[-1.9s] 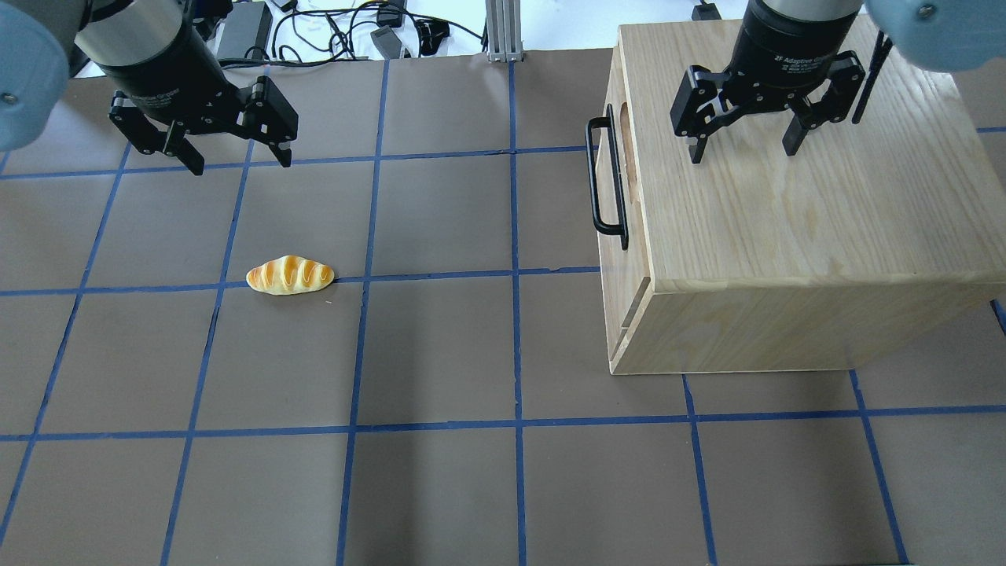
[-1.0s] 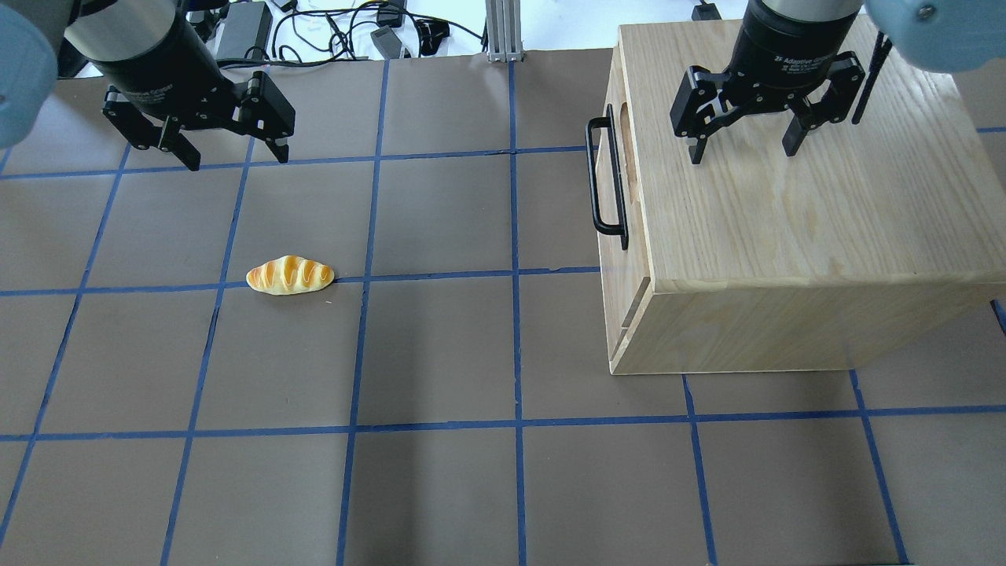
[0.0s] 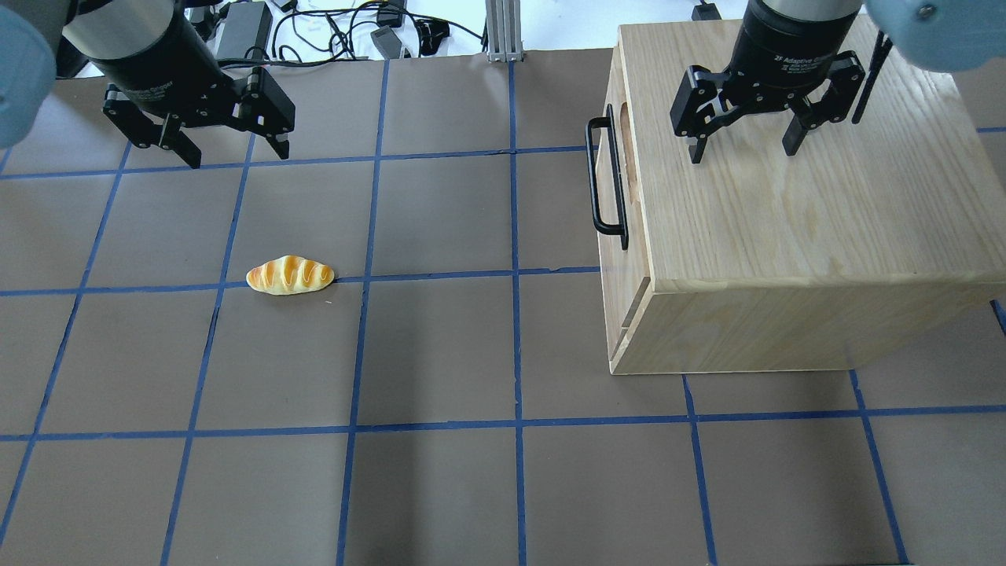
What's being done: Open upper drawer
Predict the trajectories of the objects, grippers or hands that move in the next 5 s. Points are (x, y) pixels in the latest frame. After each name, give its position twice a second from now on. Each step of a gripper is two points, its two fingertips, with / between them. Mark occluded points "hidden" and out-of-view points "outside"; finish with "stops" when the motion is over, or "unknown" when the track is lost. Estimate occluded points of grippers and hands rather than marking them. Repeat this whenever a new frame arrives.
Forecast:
robot's left gripper: (202, 161)/(283, 153) (213, 159)/(293, 152) (297, 152)/(374, 133) (415, 156)/(485, 123) (483, 169)/(550, 134) (516, 183)/(581, 149) (523, 189)/(588, 156) (533, 199)/(597, 167) (543, 205)/(607, 174) (538, 203)/(602, 174) (517, 200)/(581, 174)

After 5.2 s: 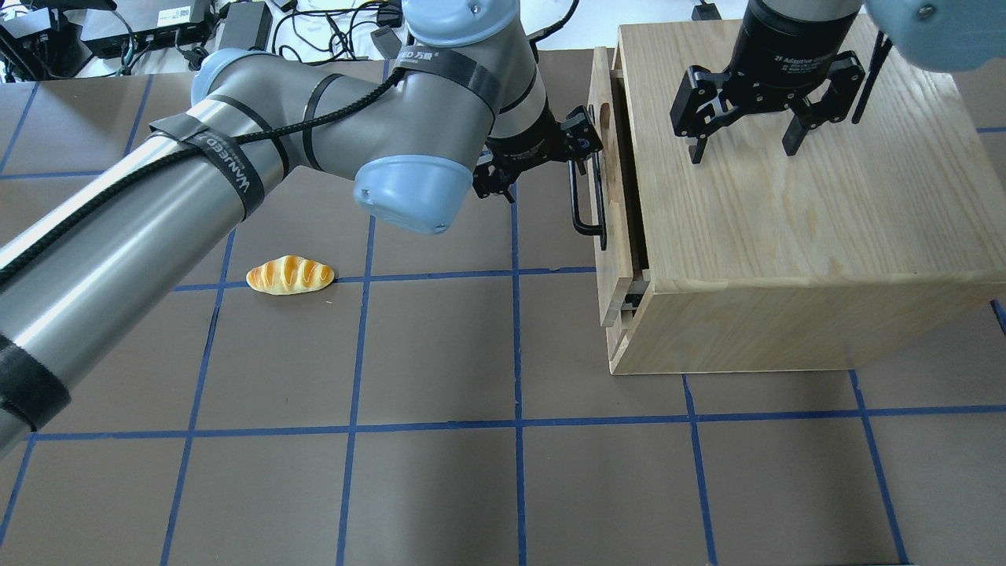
wooden upper drawer with black handle: (618, 189) (614, 189) (609, 189) (596, 189) (587, 189) (579, 189) (572, 189) stops
robot's left gripper: (514, 196)/(578, 170) (507, 195)/(572, 169) (489, 190)/(553, 166) (471, 184)/(535, 160) (459, 184)/(523, 162) (437, 178)/(502, 158) (422, 178)/(487, 159) (411, 177)/(476, 159) (394, 163)/(464, 143) (297, 136)/(369, 116) (203, 135)/(280, 121)

